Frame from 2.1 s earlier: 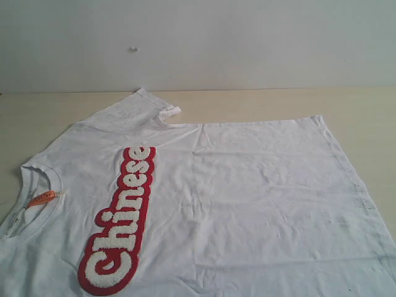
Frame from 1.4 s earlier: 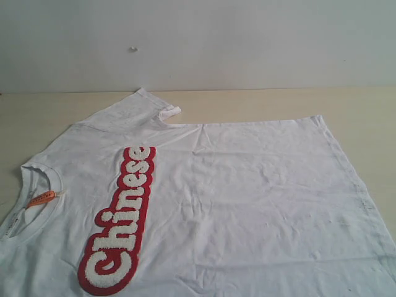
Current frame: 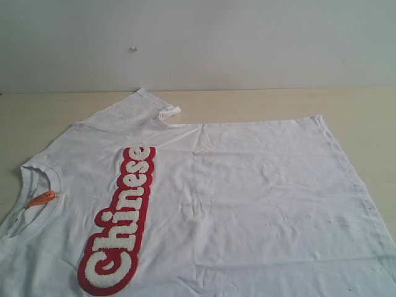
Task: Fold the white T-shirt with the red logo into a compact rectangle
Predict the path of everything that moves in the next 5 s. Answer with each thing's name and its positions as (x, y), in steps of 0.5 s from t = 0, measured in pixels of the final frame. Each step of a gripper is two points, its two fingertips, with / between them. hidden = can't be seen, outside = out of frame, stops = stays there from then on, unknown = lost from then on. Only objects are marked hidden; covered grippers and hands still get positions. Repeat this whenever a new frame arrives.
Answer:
robot's left gripper: outside outside outside (13, 204)/(10, 213) (36, 168)/(18, 225) (18, 168)/outside (33, 196)/(1, 246) (30, 190)/(0, 238) (28, 195)/outside stops
robot's right gripper: outside outside outside (380, 83)/(381, 83) (382, 80)/(382, 80) (382, 79)/(383, 79) (382, 79)/(383, 79) (382, 79)/(383, 79) (382, 79)/(383, 79) (357, 78)/outside (349, 80)/(394, 79)

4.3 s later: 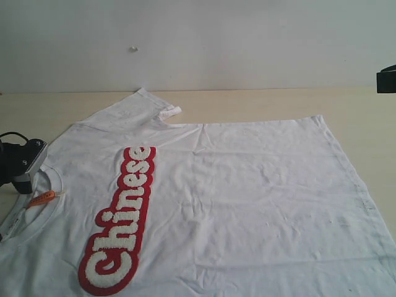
robot's right gripper: (377, 79)/(386, 78) (351, 79)/(395, 78) (353, 77)/(393, 78) (338, 86)/outside (343, 144)/(390, 96) (355, 199)/(369, 146) (364, 198)/(360, 153) (363, 200)/(350, 155) (364, 205)/(350, 161) (363, 210)/(349, 168) (364, 210)/(349, 169)

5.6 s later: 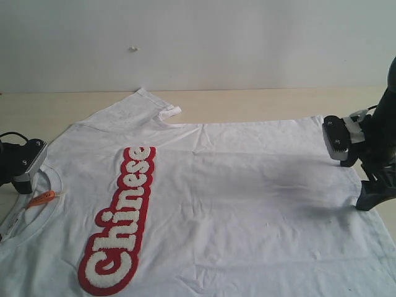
robot's left gripper: (27, 196)/outside (27, 196)/outside (27, 196)/outside (27, 196)/outside (27, 196)/outside (27, 196)/outside (27, 196)/outside (27, 196)/outside (27, 196)/outside (26, 200)/(11, 225) (17, 218)/(16, 220)
robot's right gripper: (360, 208)/(347, 166) (359, 208)/(346, 166) (359, 207)/(346, 166) (357, 207)/(348, 177) (352, 195)/(352, 192) stops

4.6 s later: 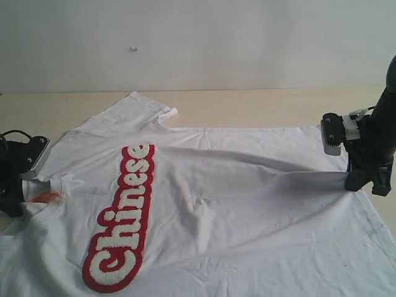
white T-shirt with red logo: (194, 211) (194, 211) (194, 212) (194, 212) (190, 210) (178, 199) (167, 139) (168, 148) (170, 180) (156, 148) (157, 155)
robot's left gripper: (19, 214)/(17, 218) (17, 218)/(16, 220) (18, 219)/(17, 221) (18, 223)/(17, 225) (1, 206)/outside outside outside outside outside (2, 86)/(8, 94) (3, 72)/(16, 81)
robot's right gripper: (352, 195)/(352, 192) (352, 195)/(351, 192) (352, 195)/(351, 192) (351, 194)/(351, 192) (348, 187)/(349, 184) (364, 129)/(364, 127) outside outside (362, 155)/(365, 153) (329, 94)/(341, 88) (328, 72)/(341, 67)

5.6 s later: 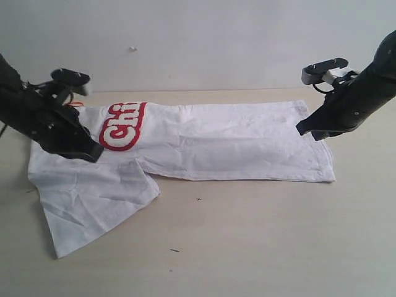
white T-shirt with red logo: (157, 155) (151, 170) (146, 181) (145, 183) (145, 183) (145, 183) (145, 183) (145, 183) (147, 182) stops
robot's left gripper: (98, 158)/(98, 158) (119, 215)/(119, 215) (96, 272)/(96, 272) (68, 152)/(68, 152) (58, 157)/(58, 156) (46, 158)/(47, 158) (59, 134)/(59, 134) (57, 148)/(58, 148) (50, 110)/(50, 110) (29, 99)/(29, 99) (55, 228)/(56, 228)
robot's right gripper: (318, 136)/(318, 136) (318, 137)/(318, 137) (319, 118)/(319, 118) (259, 136)/(259, 136) (272, 133)/(272, 133) (290, 133)/(290, 133) (278, 120)/(278, 120) (287, 126)/(287, 126) (299, 110)/(299, 110) (331, 69)/(331, 69) (375, 67)/(376, 67)

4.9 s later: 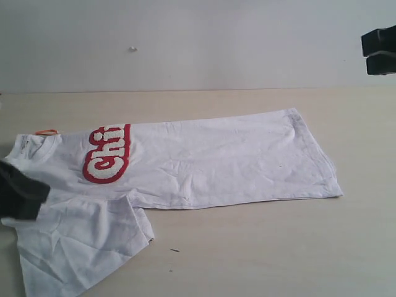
white T-shirt with red logo: (148, 181) (148, 181) (149, 181) (154, 178) (160, 173) (171, 168) stops
robot's left gripper: (48, 197)/(49, 197) (93, 278)/(96, 281) (110, 245)/(131, 268) (114, 261)/(116, 265) (100, 170)/(101, 174) (131, 160)/(130, 164) (127, 126)/(131, 152) (120, 161)/(121, 162) (124, 152)/(124, 152) (125, 148)/(125, 149) (105, 145)/(105, 146)
robot's right gripper: (367, 68)/(367, 68) (380, 66)/(381, 66) (365, 84)/(365, 84) (361, 82)/(362, 82) (359, 81)/(359, 81) (358, 81)/(359, 81) (358, 82)/(358, 82) (358, 82)/(358, 82) (357, 81)/(358, 81) (356, 83)/(356, 83) (356, 78)/(356, 78)

